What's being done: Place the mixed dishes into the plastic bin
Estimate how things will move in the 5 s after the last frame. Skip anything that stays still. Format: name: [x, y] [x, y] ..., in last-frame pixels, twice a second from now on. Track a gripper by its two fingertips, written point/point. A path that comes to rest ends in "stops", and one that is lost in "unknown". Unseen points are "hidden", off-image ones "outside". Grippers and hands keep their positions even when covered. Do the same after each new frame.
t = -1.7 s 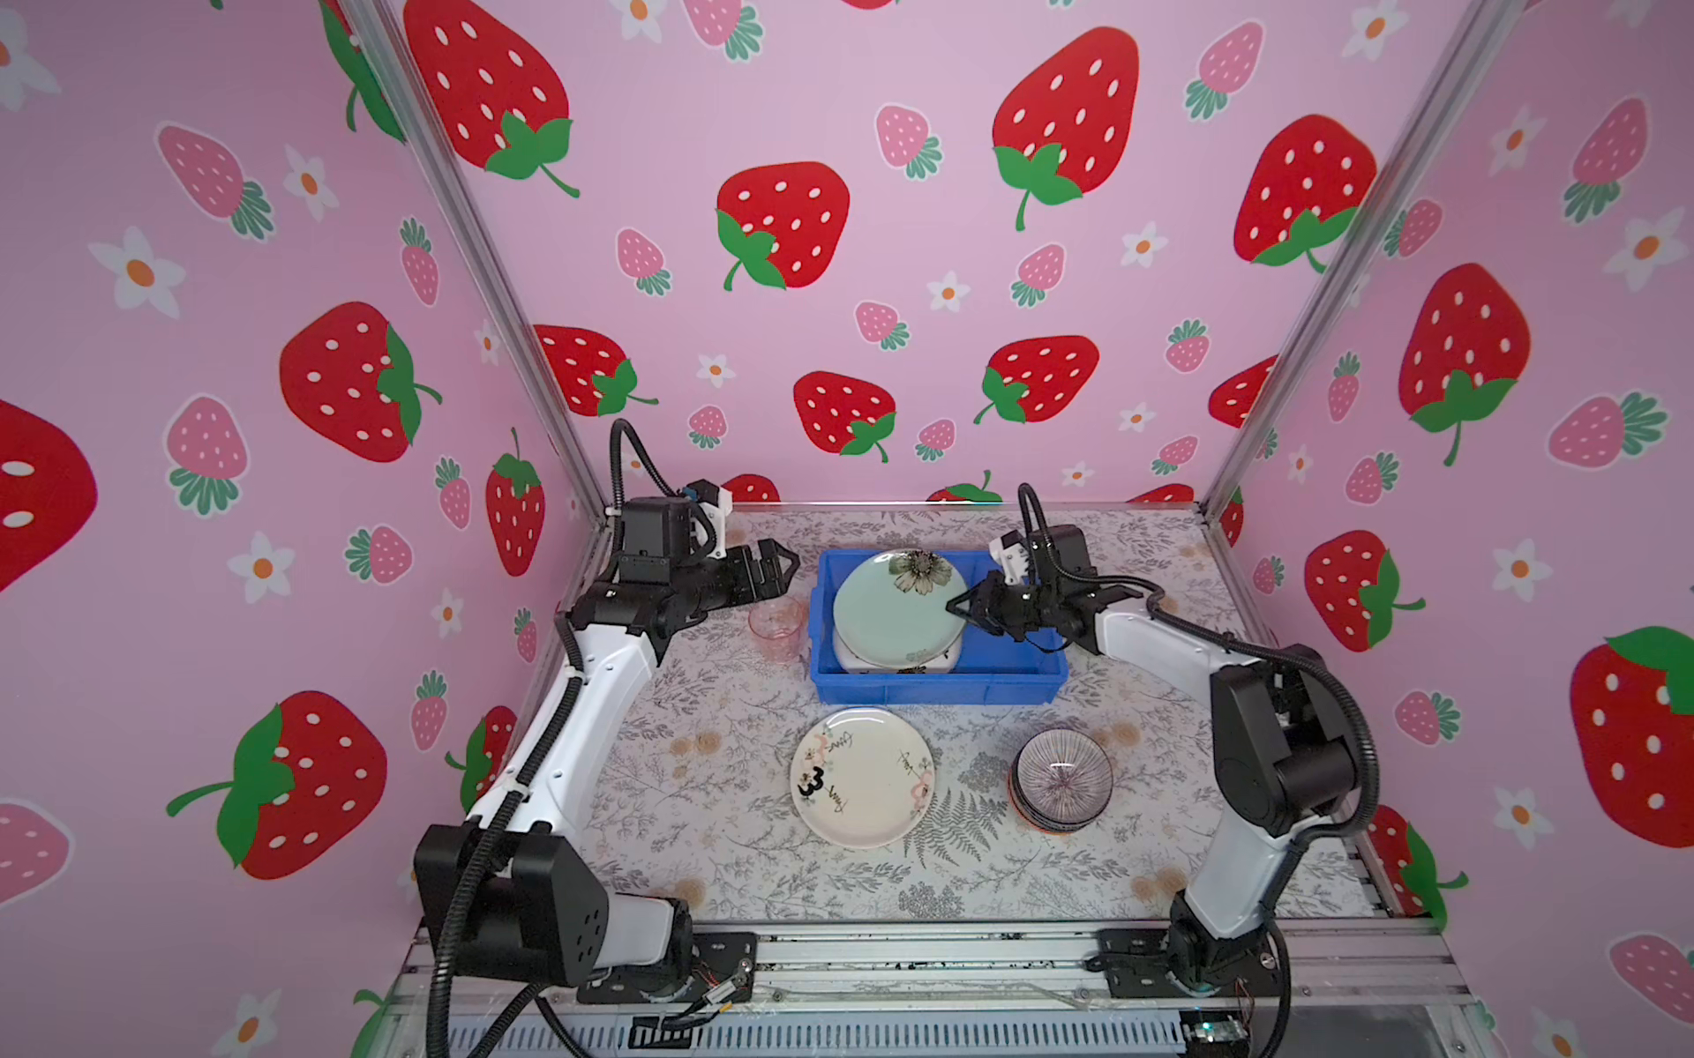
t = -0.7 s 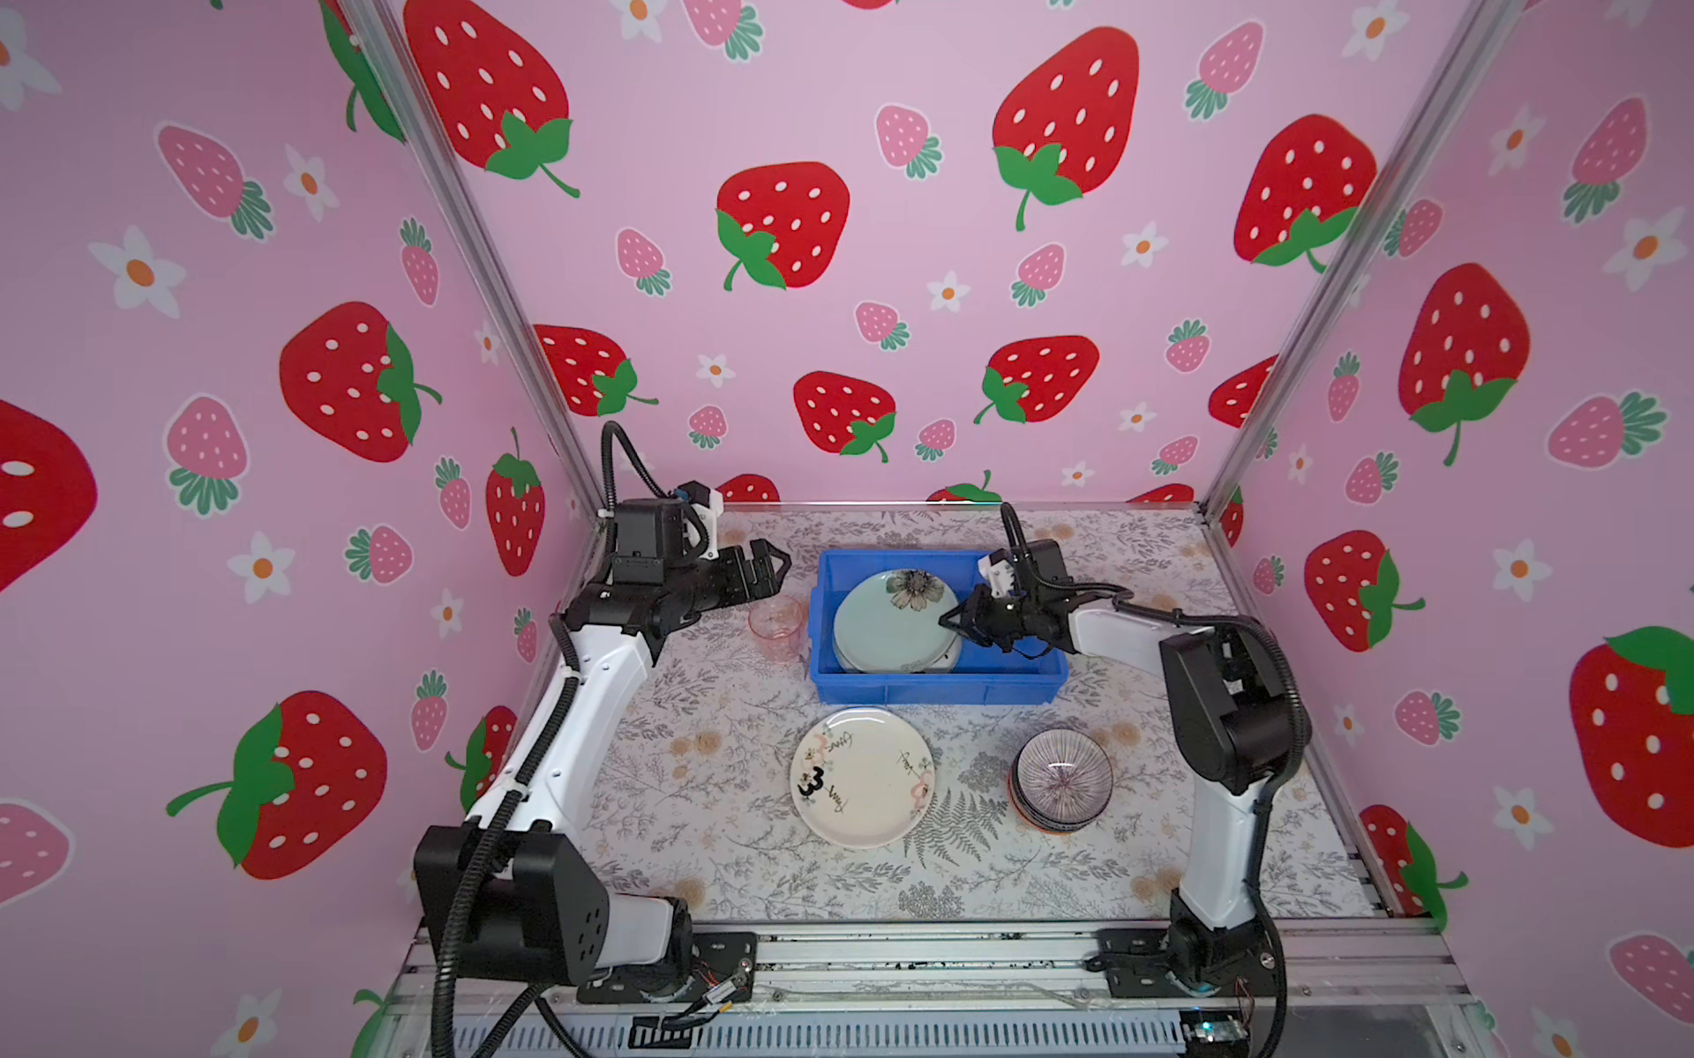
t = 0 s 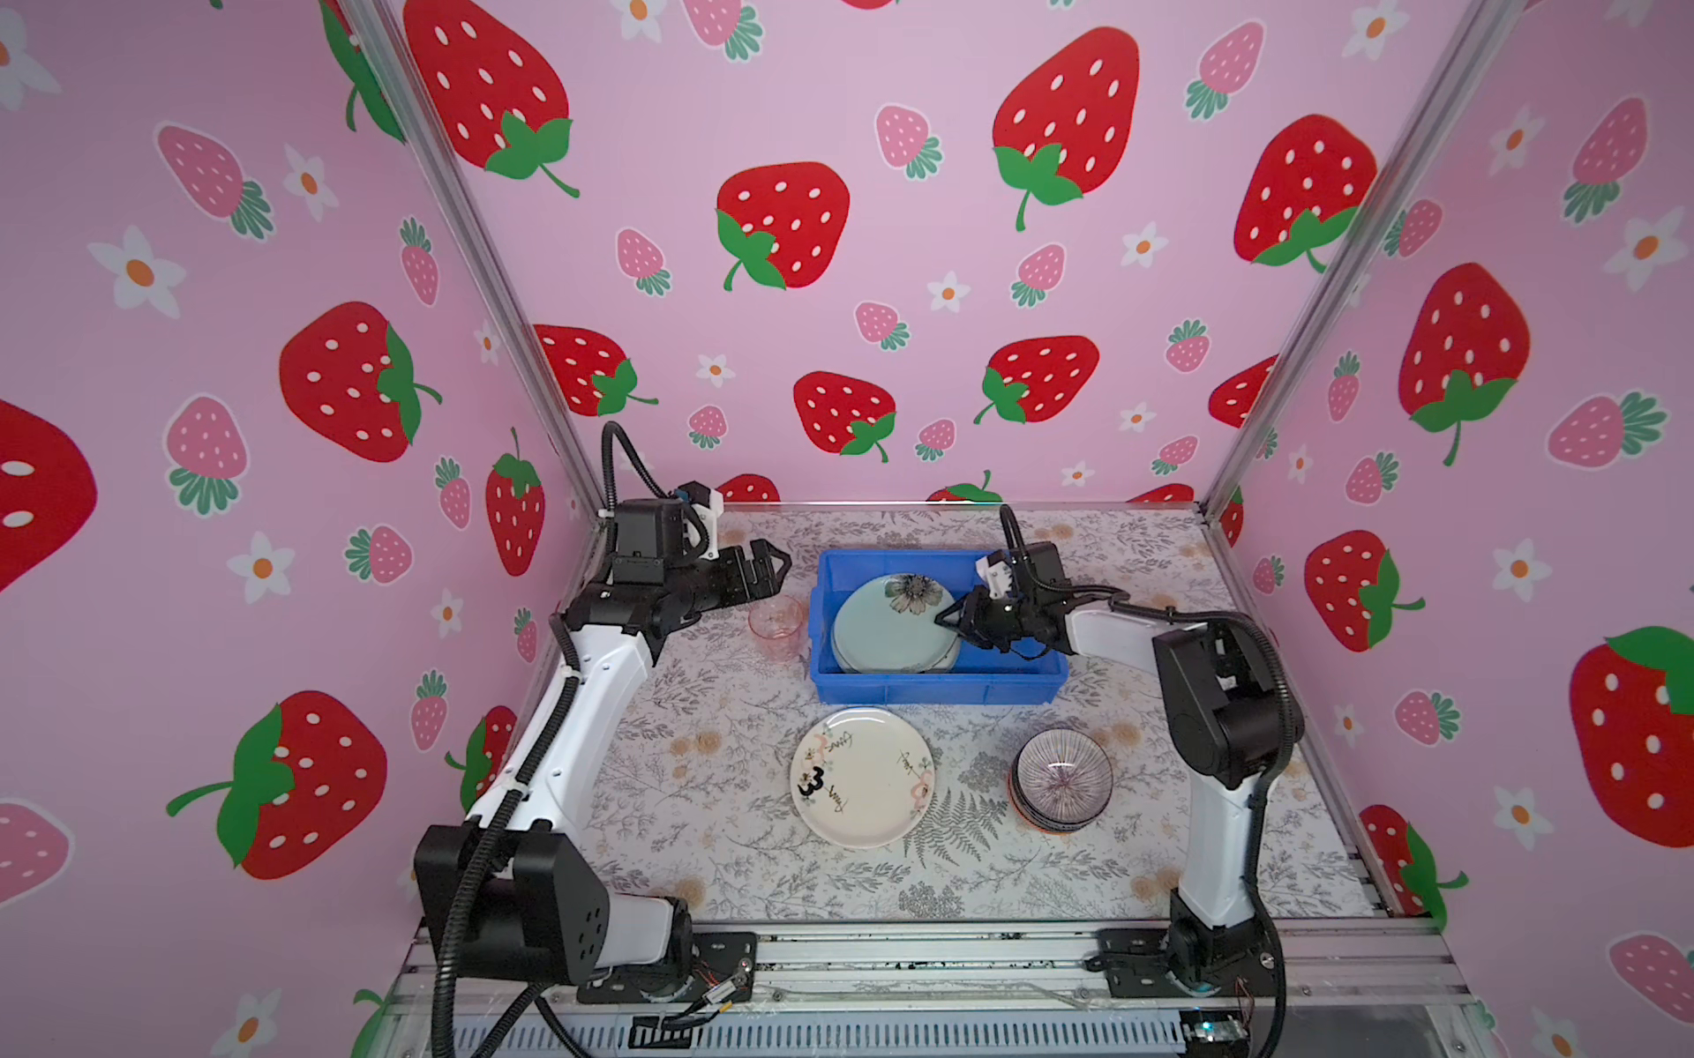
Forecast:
left gripper: [791, 555]/[778, 587] [793, 557]/[779, 588] [794, 558]/[781, 590] [788, 561]/[776, 591] [783, 600]/[771, 629] [782, 678]/[768, 705] [805, 733]/[779, 757] [812, 744]/[788, 768] [820, 746]/[793, 770] [825, 755]/[799, 779] [830, 758]/[803, 784]
right gripper: [934, 619]/[945, 632] [941, 611]/[951, 627] [947, 604]/[957, 622] [930, 615]/[948, 638] [911, 652]/[935, 678] [894, 714]/[921, 741] [891, 754]/[912, 781] [880, 761]/[899, 785] [872, 762]/[890, 783] stops

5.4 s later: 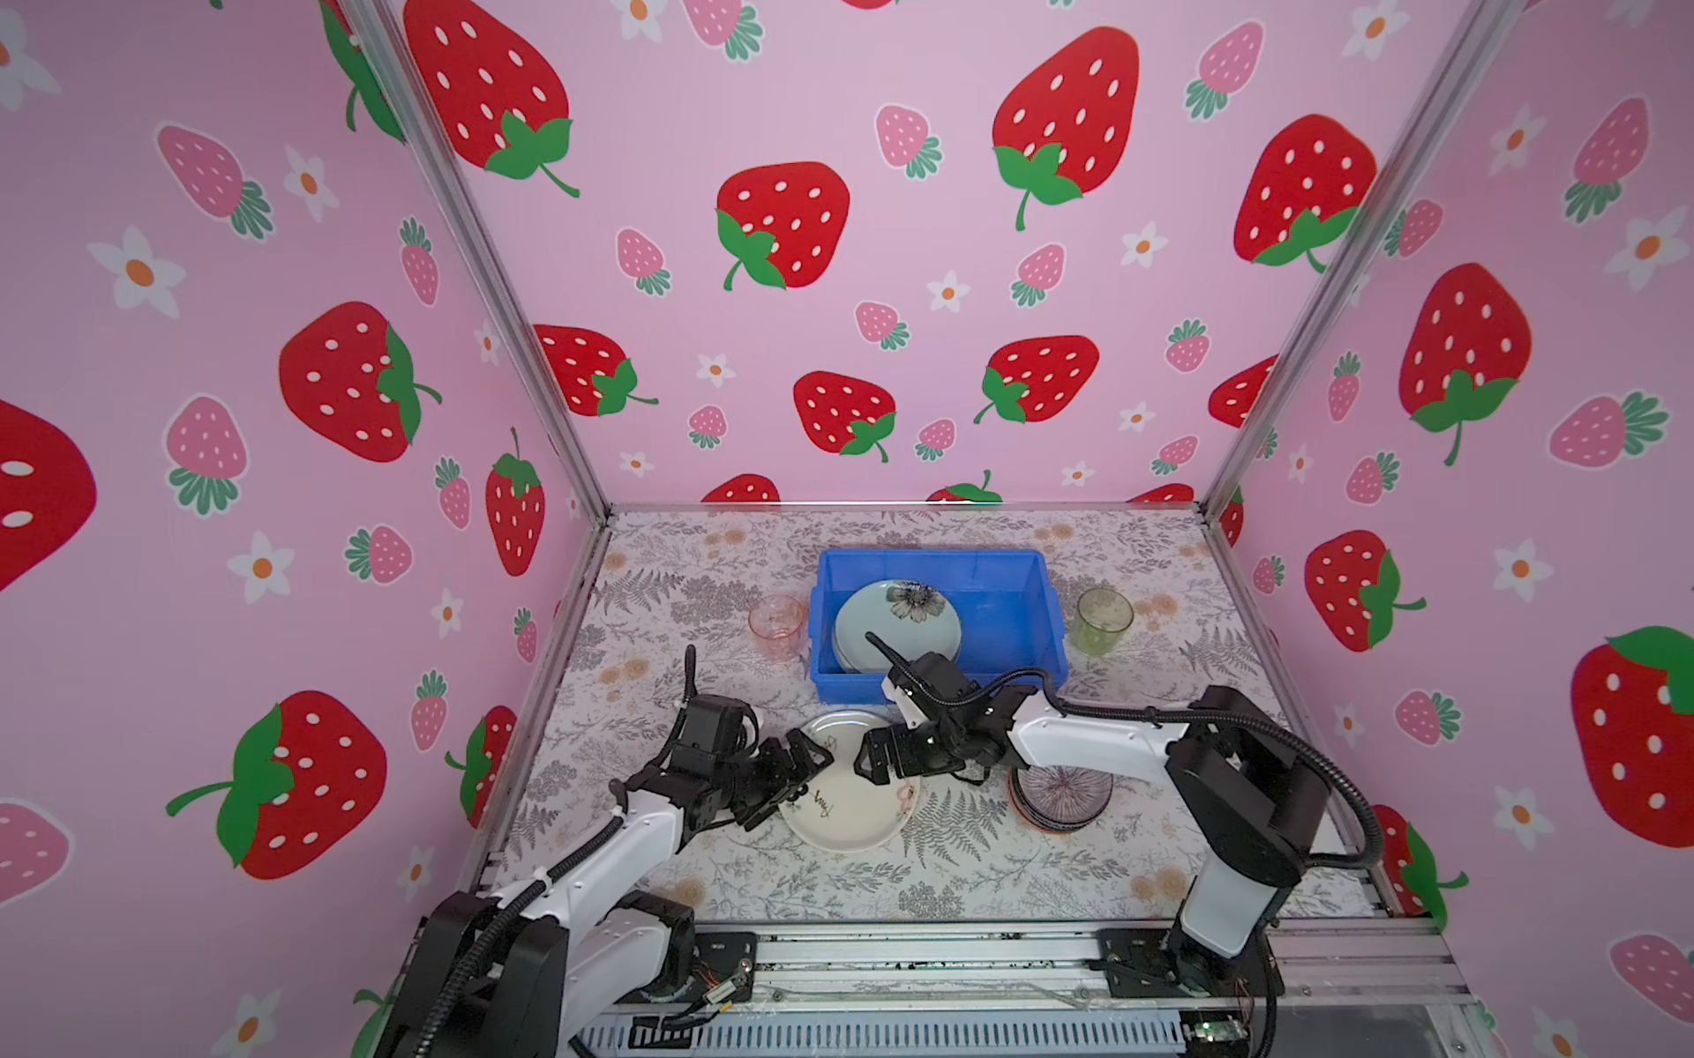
cream floral plate: [847, 778] [848, 776] [850, 773] [854, 768] [857, 767] [869, 759] [881, 735] [891, 701] [899, 677] [908, 666] [916, 663]
left gripper: [834, 756]/[805, 786] [832, 758]/[806, 784] [826, 764]/[810, 778] [822, 766]/[812, 776] [821, 767]/[813, 775] [830, 753]/[824, 761] [843, 727]/[837, 734] [854, 690]/[849, 698] [860, 665]/[857, 673] [868, 651]/[865, 659] [876, 648]/[873, 656]
right gripper: [855, 764]/[876, 786] [855, 765]/[876, 786] [855, 767]/[876, 788] [857, 767]/[878, 788] [865, 750]/[889, 773] [888, 712]/[917, 738] [912, 686]/[946, 713] [930, 673]/[967, 702] [946, 661]/[985, 692] [951, 651]/[988, 683] [948, 643]/[980, 674]

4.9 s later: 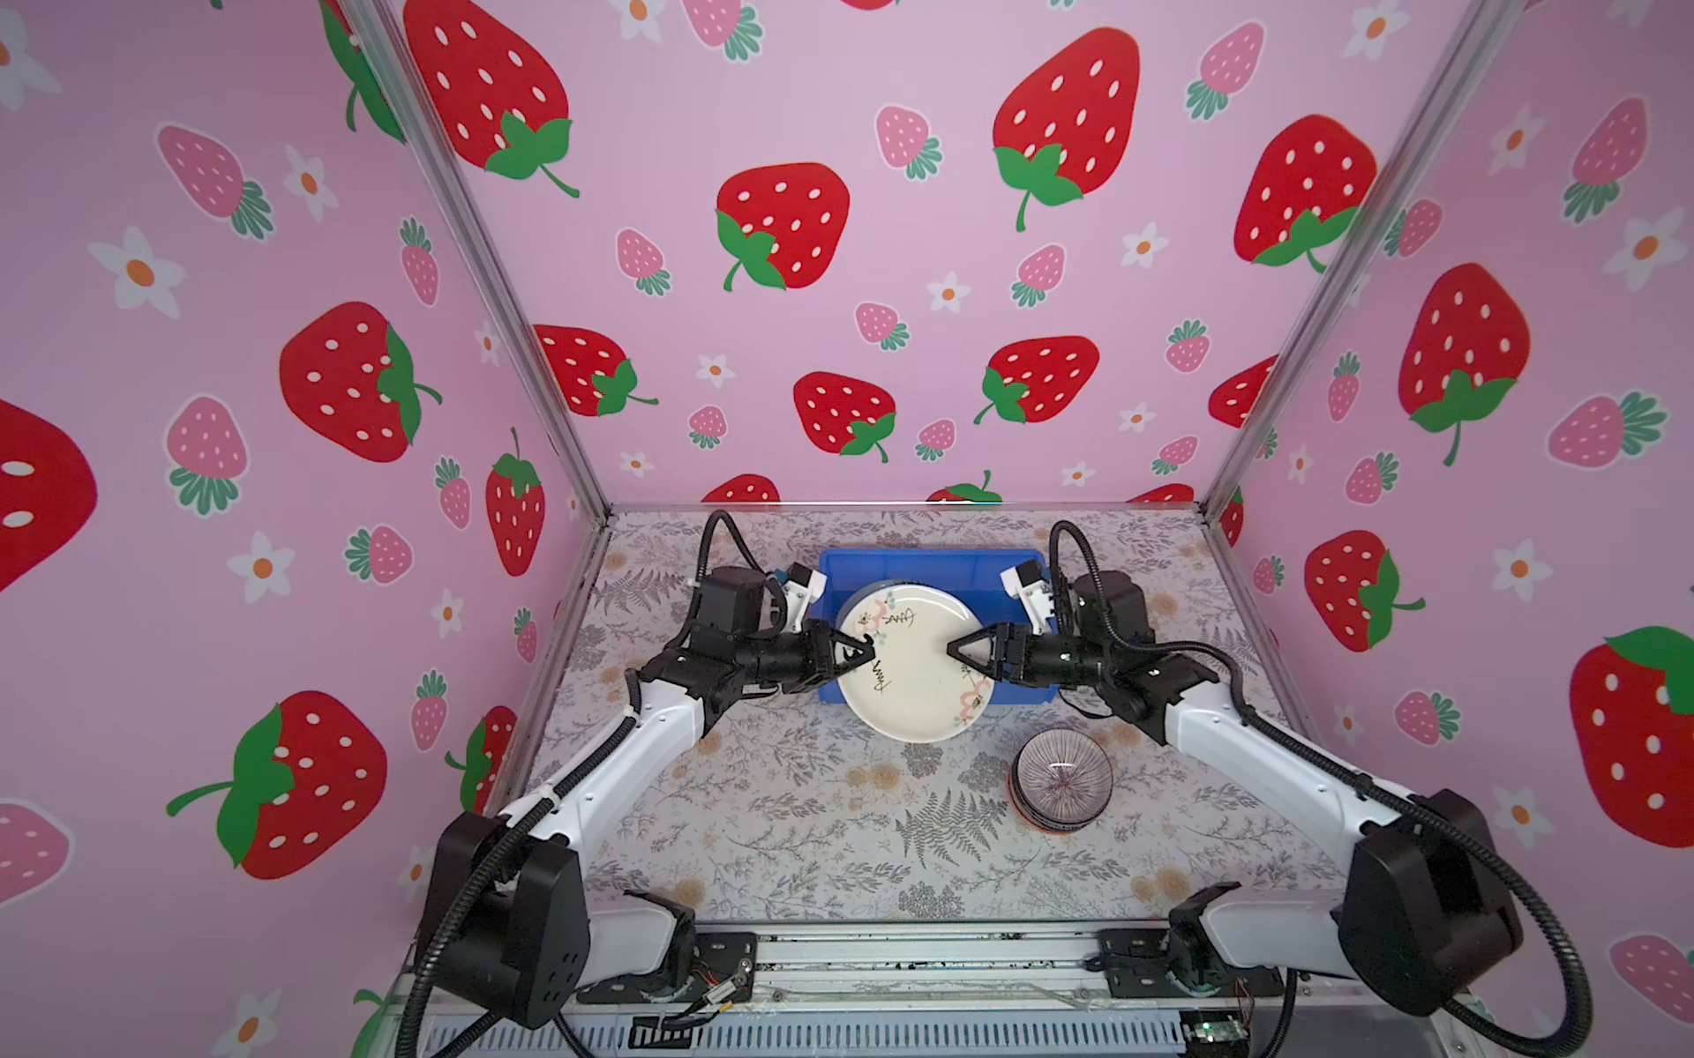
cream floral plate: [916, 664] [917, 660] [917, 658] [916, 655] [916, 652] [918, 619] [909, 611] [903, 610] stops
left gripper: [876, 648]/[873, 656] [877, 647]/[875, 655] [878, 644]/[875, 652] [878, 639]/[873, 649] [884, 630]/[871, 647] [836, 566]/[815, 598] [814, 562]/[798, 594] [797, 559]/[783, 590] stops
right gripper: [948, 643]/[979, 674] [954, 644]/[980, 669] [962, 644]/[976, 661] [963, 641]/[974, 654] [963, 637]/[974, 650] [969, 606]/[977, 616] [955, 600]/[963, 611] [944, 602]/[952, 612] stops

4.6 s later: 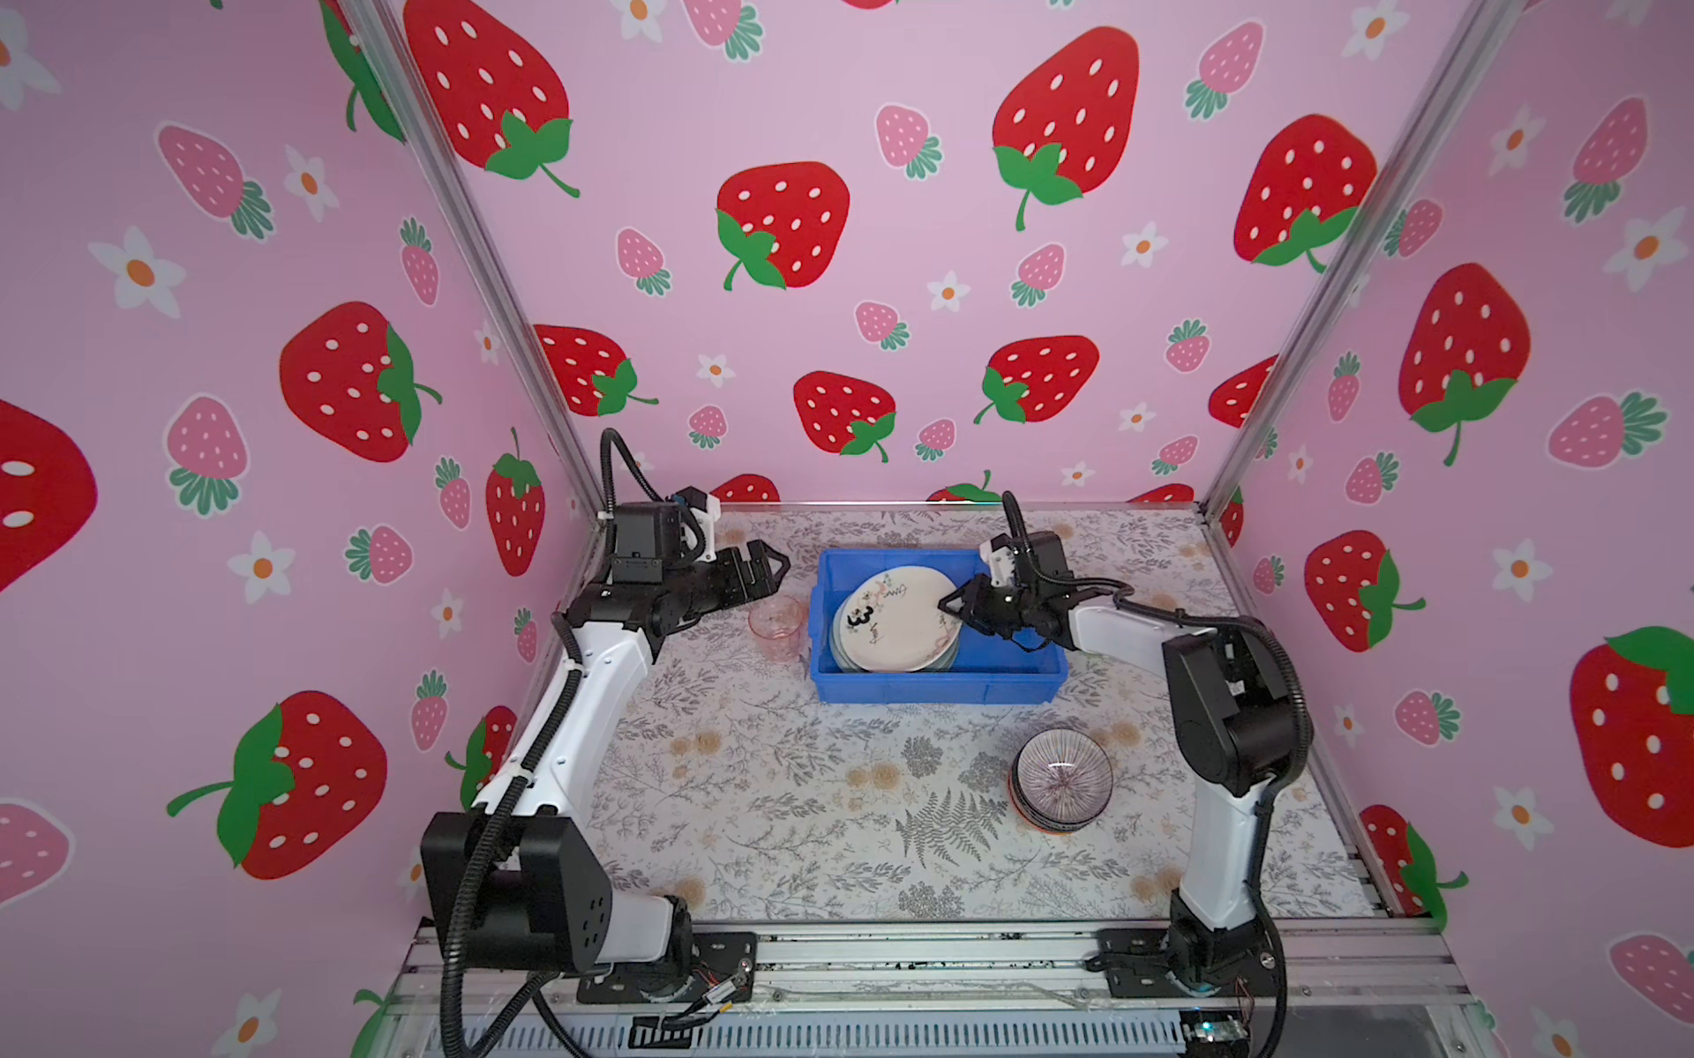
left gripper: [789, 558]/[776, 590] [790, 558]/[776, 590] [791, 558]/[776, 590] [791, 561]/[777, 591] [799, 568]/[786, 597] [839, 585]/[822, 612] [895, 608]/[873, 632] [937, 622]/[911, 645] stops
right gripper: [937, 603]/[948, 616] [937, 609]/[948, 624] [937, 615]/[948, 631] [953, 591]/[970, 615] [987, 588]/[1005, 622] [1028, 626]/[1044, 659] [1069, 673]/[1085, 701] [1091, 727]/[1106, 754] [1088, 767]/[1104, 788] stops

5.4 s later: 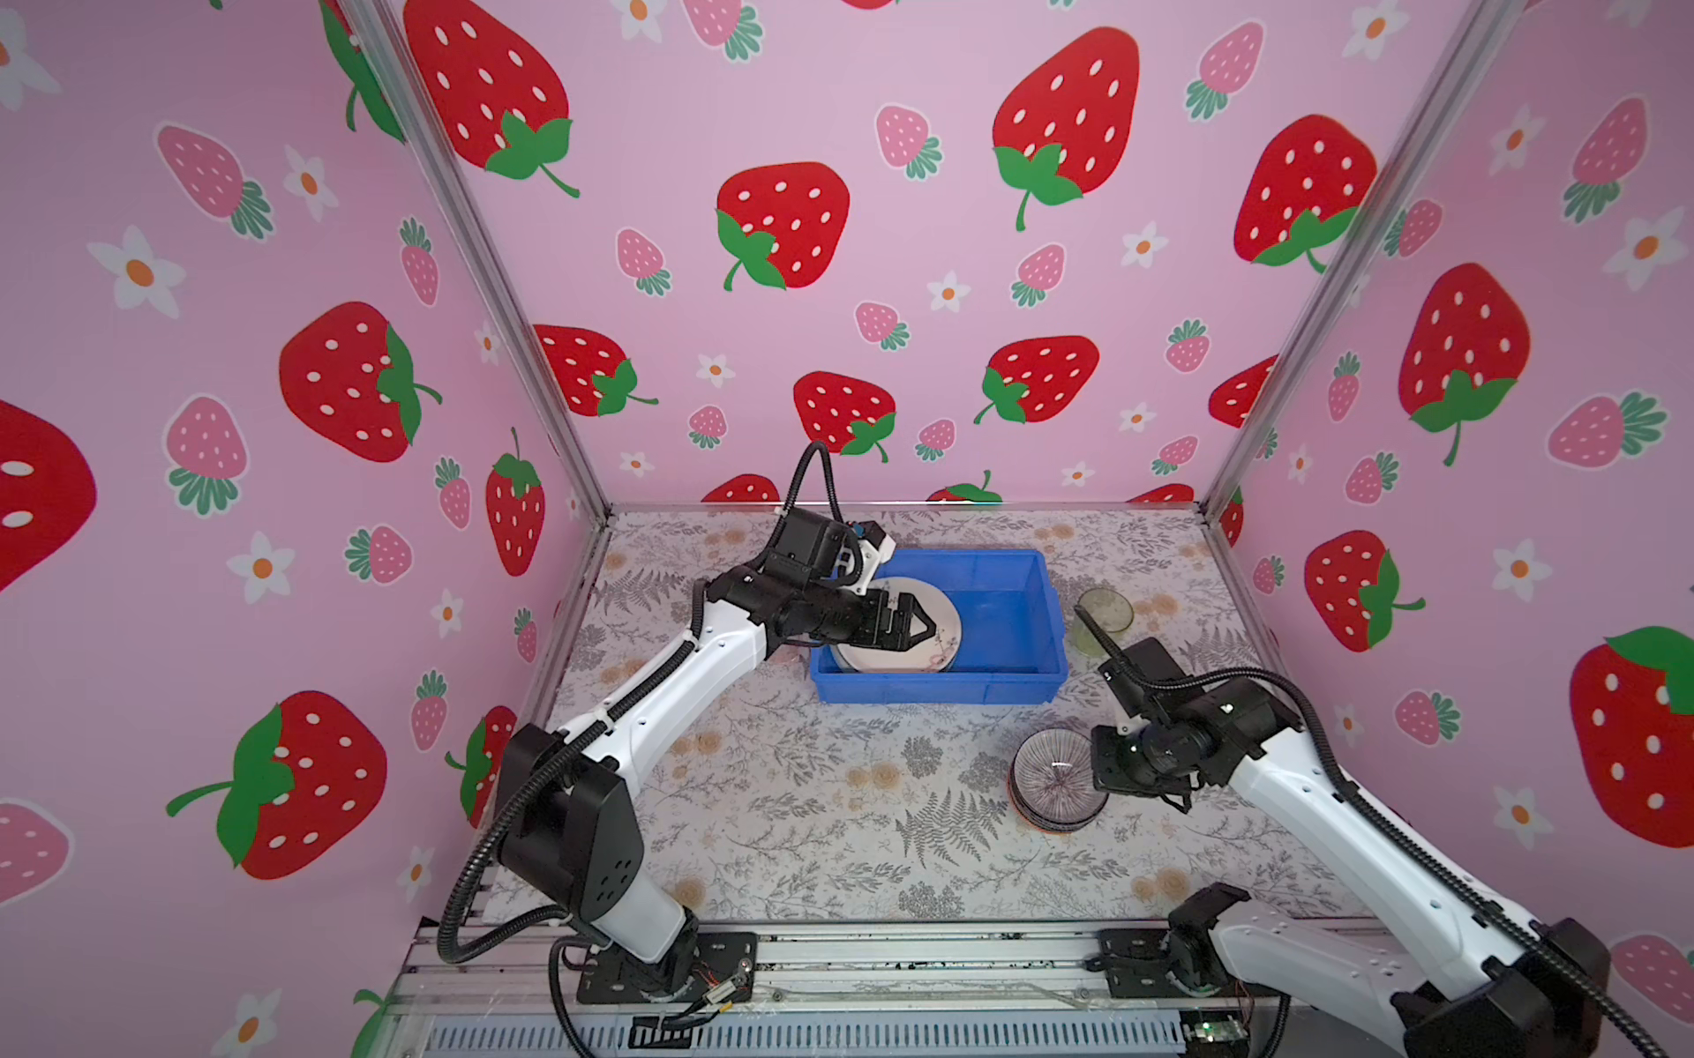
purple striped bowl: [1064, 775] [1062, 768] [1057, 750] [1053, 741] [1049, 736] [1043, 734] [1038, 732] [1033, 730] [1026, 730] [1020, 667] [1017, 647]
left gripper: [937, 622]/[911, 645] [944, 630]/[917, 654] [987, 685]/[961, 709] [1019, 709]/[1001, 734] [1021, 714]/[1008, 738] [1019, 713]/[1004, 735] [1019, 715]/[1007, 734] [1018, 717]/[1007, 733] [1012, 717]/[1002, 733] [1003, 658]/[994, 673] [1000, 639]/[992, 654]
right gripper: [1093, 775]/[1101, 788] [1093, 771]/[1101, 784] [1091, 753]/[1097, 768] [1087, 743]/[1092, 759] [1083, 738]/[1088, 754] [1078, 736]/[1086, 752] [1075, 733]/[1083, 749] [1070, 728]/[1079, 745] [1063, 719]/[1075, 741] [1066, 674]/[1079, 703] [1076, 666]/[1089, 696]

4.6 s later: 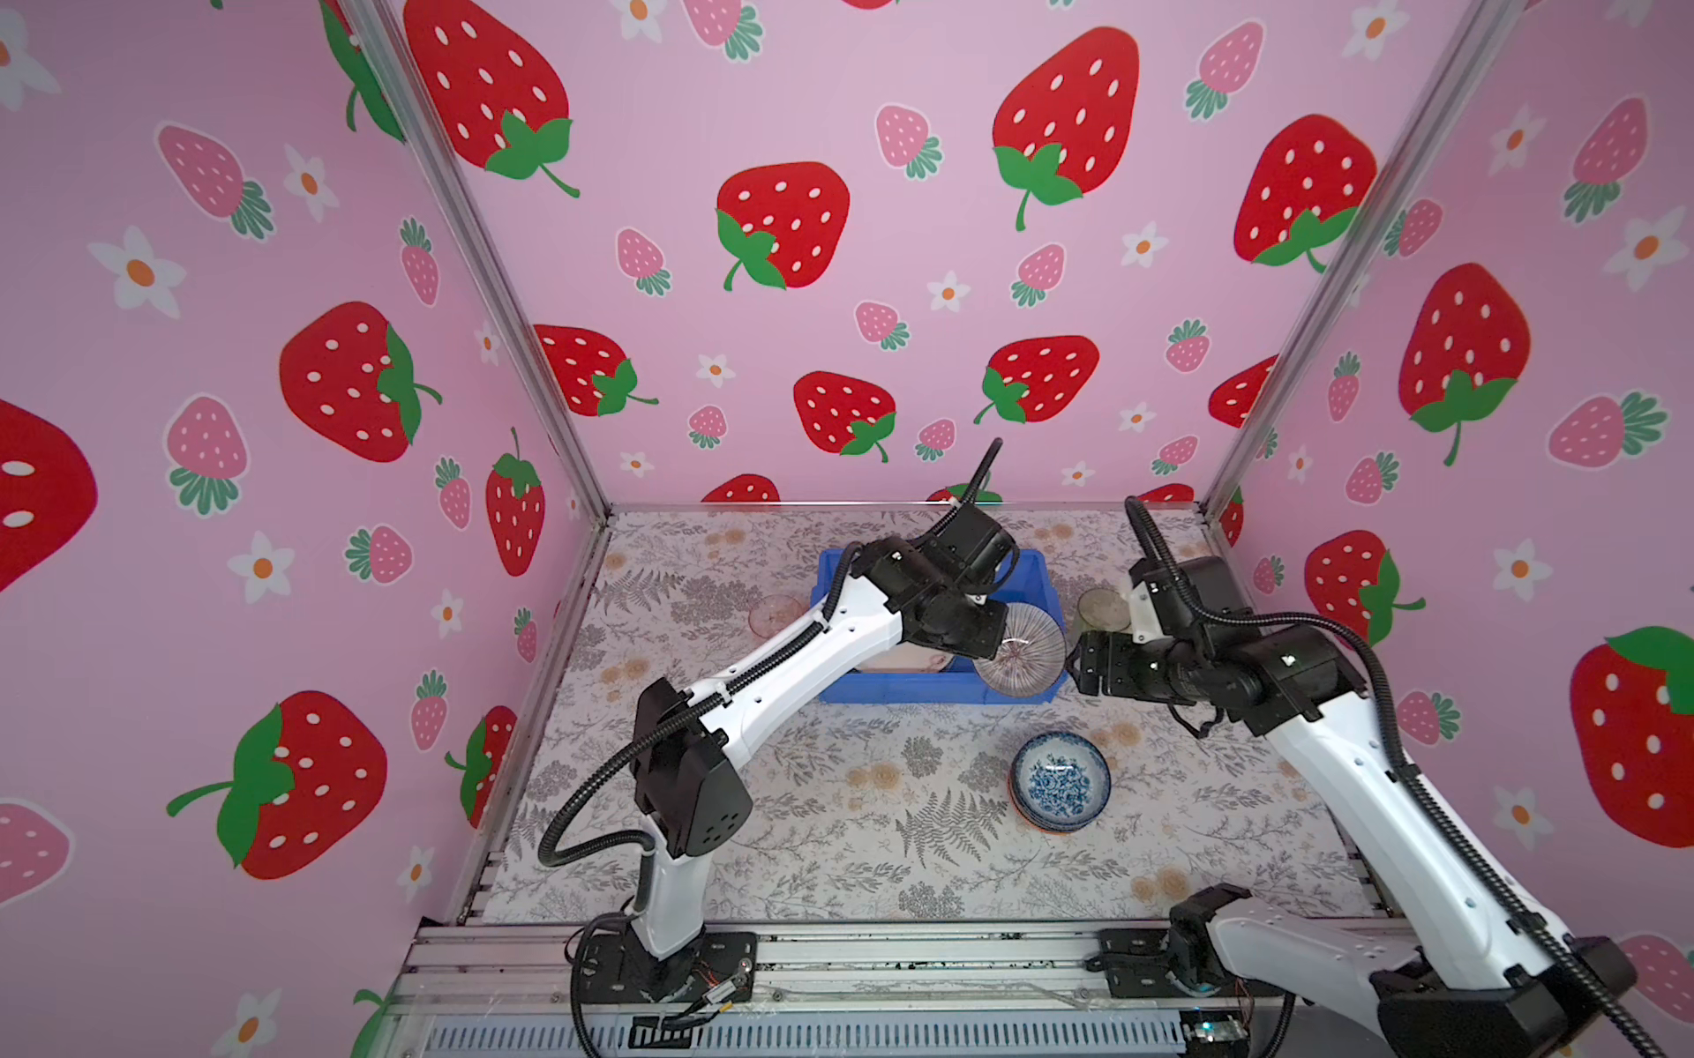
left gripper: [1000, 643]/[993, 659] [999, 639]/[992, 653] [999, 635]/[991, 646] [998, 634]/[990, 644] [998, 641]/[989, 652] [1001, 643]/[990, 656] [1016, 630]/[1006, 653] [1032, 587]/[1024, 619] [1014, 587]/[1000, 622] [984, 596]/[972, 629] [954, 604]/[943, 636]
right gripper: [1067, 664]/[1080, 693] [1078, 667]/[1091, 697] [1089, 670]/[1102, 701] [1095, 673]/[1109, 705] [1091, 680]/[1106, 709] [1091, 682]/[1104, 712] [1091, 682]/[1104, 712] [1093, 701]/[1106, 730] [1077, 759]/[1093, 783] stops

